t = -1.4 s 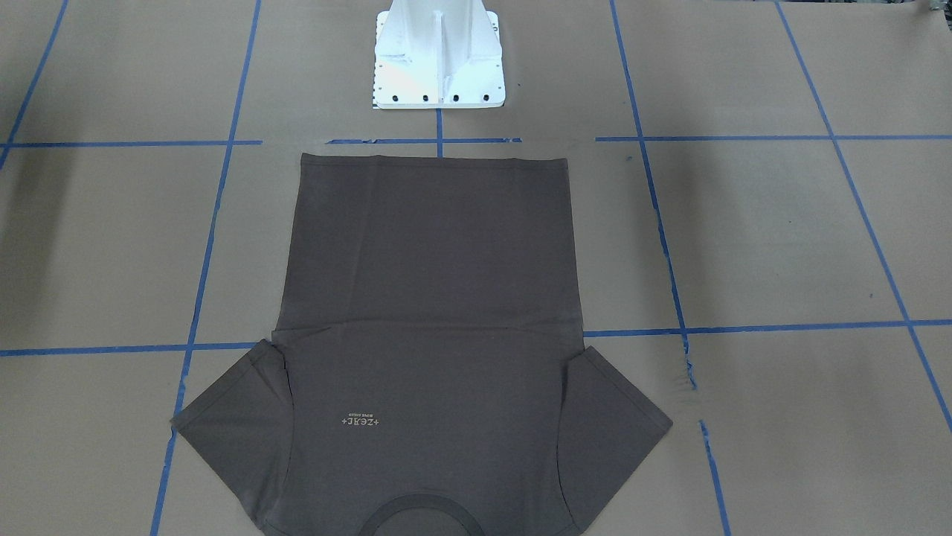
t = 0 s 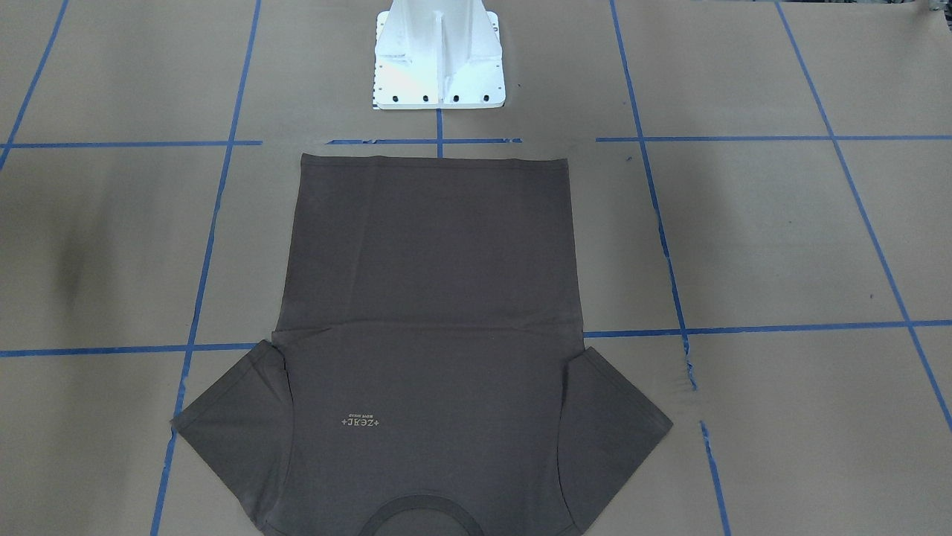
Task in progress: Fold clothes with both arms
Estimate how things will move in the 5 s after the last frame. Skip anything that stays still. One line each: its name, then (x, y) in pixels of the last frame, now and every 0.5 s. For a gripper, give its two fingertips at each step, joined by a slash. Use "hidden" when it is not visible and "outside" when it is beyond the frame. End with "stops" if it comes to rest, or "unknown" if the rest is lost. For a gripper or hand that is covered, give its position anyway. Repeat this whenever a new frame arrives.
robot's right gripper: (6, 331)/outside (135, 404)/(74, 415) (203, 416)/(144, 425) (212, 412)/(155, 420) (205, 416)/(173, 419) (193, 419)/(193, 419) (203, 416)/(177, 419) (213, 413)/(154, 417) (212, 413)/(156, 416) (197, 416)/(182, 418) (206, 425)/(204, 425)

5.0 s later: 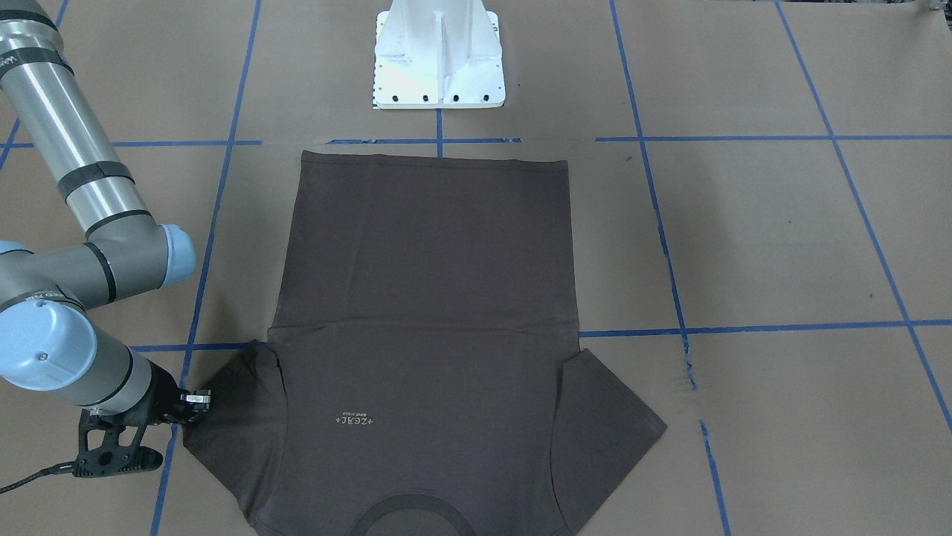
robot's left gripper: outside outside outside outside (895, 347)/(828, 332) (736, 378)/(677, 376) (684, 406)/(630, 408) (676, 420)/(623, 423) (678, 425)/(627, 429) (674, 425)/(625, 429) (670, 426)/(624, 429)
robot's right gripper: (208, 425)/(206, 426) (279, 433)/(277, 434) (344, 418)/(340, 419) (365, 410)/(330, 421) (334, 375)/(271, 383) (273, 336)/(208, 337) (262, 337)/(197, 338) stops

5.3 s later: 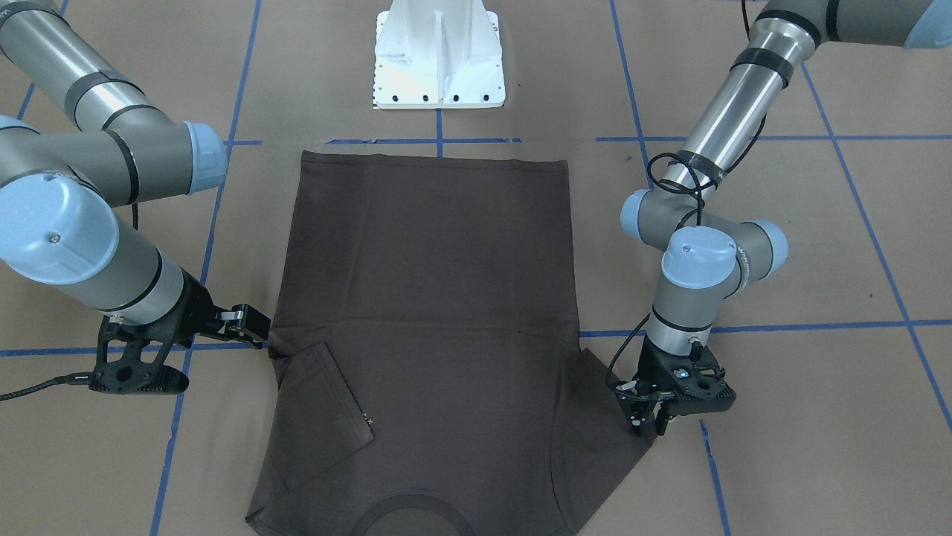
robot's left gripper: (659, 430)/(632, 432) (643, 433)/(642, 433) (600, 439)/(599, 439) (509, 417)/(508, 417) (488, 406)/(487, 406) (478, 402)/(474, 403) (488, 371)/(437, 374) (550, 306)/(494, 298) (573, 274)/(516, 263) (581, 274)/(522, 264) (589, 279)/(531, 269)
robot's right gripper: (260, 343)/(195, 343) (257, 345)/(194, 345) (257, 350)/(193, 351) (255, 351)/(191, 352) (254, 352)/(190, 353) (252, 352)/(188, 353) (252, 339)/(191, 341) (281, 253)/(227, 251) (315, 193)/(269, 187) (328, 172)/(284, 166) (332, 164)/(289, 159)

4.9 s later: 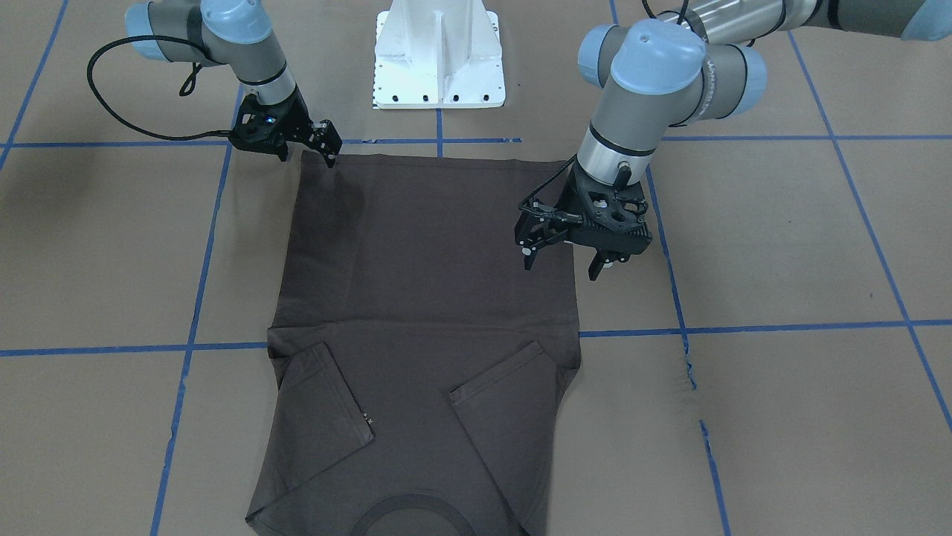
dark brown T-shirt: (421, 354) (421, 354) (421, 354) (421, 353) (421, 352) (421, 351) (421, 351) (421, 349) (422, 345) (424, 334) (430, 309)
robot's left gripper: (587, 278)/(529, 268) (591, 280)/(532, 270) (593, 281)/(533, 271) (623, 255)/(569, 252) (600, 184)/(557, 191) (578, 165)/(541, 175) (574, 166)/(547, 173) (567, 168)/(554, 171) (555, 162)/(554, 162) (553, 117)/(552, 118) (554, 71)/(553, 72)
robot's right gripper: (331, 165)/(288, 160) (329, 164)/(296, 159) (315, 161)/(313, 160) (316, 147)/(314, 147) (317, 147)/(316, 147) (317, 149)/(316, 149) (316, 150)/(315, 150) (316, 151)/(314, 151) (315, 151)/(314, 151) (315, 125)/(314, 125) (312, 81)/(310, 81)

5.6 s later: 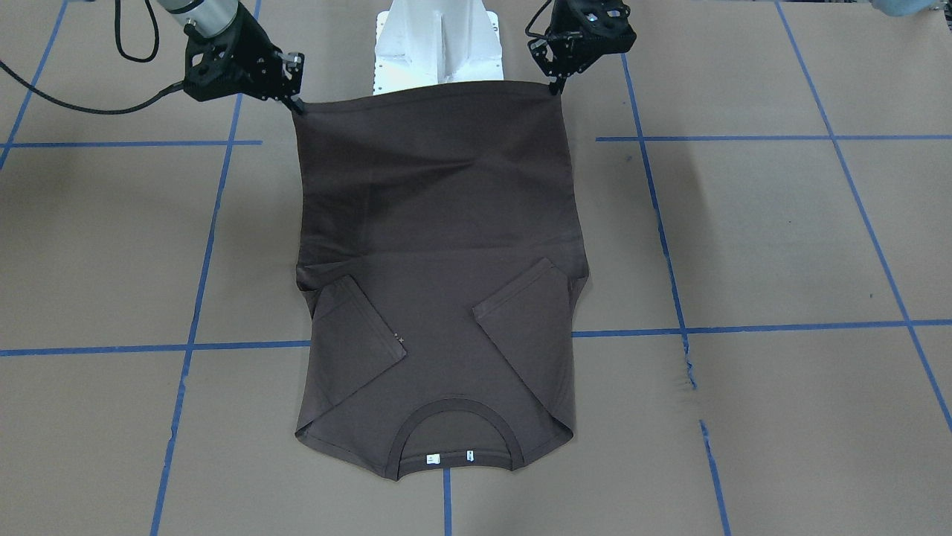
dark brown T-shirt: (437, 280) (438, 315) (439, 341) (440, 349) (440, 353) stops
robot's left gripper: (555, 95)/(554, 95) (594, 185)/(592, 185) (602, 261)/(601, 261) (610, 340)/(609, 340) (622, 381)/(620, 382) (620, 397)/(619, 397) (609, 401)/(608, 401) (618, 398)/(596, 403) (630, 385)/(574, 398) (623, 379)/(565, 390) (624, 378)/(566, 389)
robot's right gripper: (301, 111)/(300, 111) (275, 192)/(274, 193) (286, 288)/(284, 288) (284, 351)/(282, 351) (284, 396)/(282, 396) (268, 413)/(267, 413) (277, 412)/(276, 412) (302, 408)/(265, 402) (334, 335)/(280, 330) (327, 277)/(278, 274) (326, 279)/(280, 276)

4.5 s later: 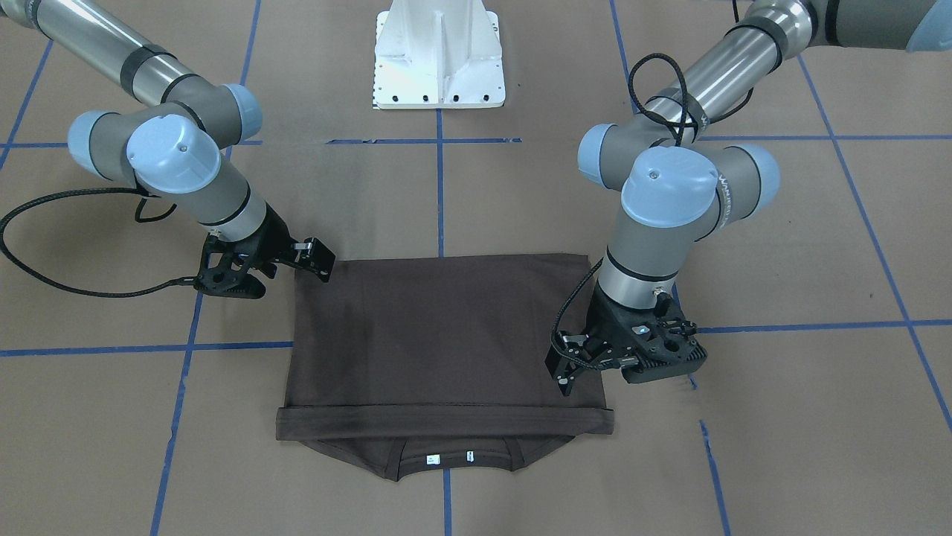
dark brown T-shirt: (442, 360) (442, 360) (441, 359) (420, 334) (397, 300) (369, 250) (342, 201) (338, 194) stops
robot's left gripper: (623, 380)/(565, 391) (624, 378)/(565, 389) (625, 378)/(567, 389) (625, 378)/(567, 389) (627, 375)/(569, 385) (621, 356)/(564, 365) (570, 282)/(518, 290) (504, 189)/(466, 202) (497, 185)/(466, 197) (501, 195)/(473, 207) (491, 205)/(489, 206)
robot's right gripper: (327, 278)/(277, 275) (327, 278)/(280, 275) (317, 282)/(291, 280) (304, 269)/(303, 269) (284, 162)/(283, 162) (298, 65)/(295, 65) (326, 61)/(293, 64) (341, 93)/(297, 98) (343, 102)/(298, 108) stops

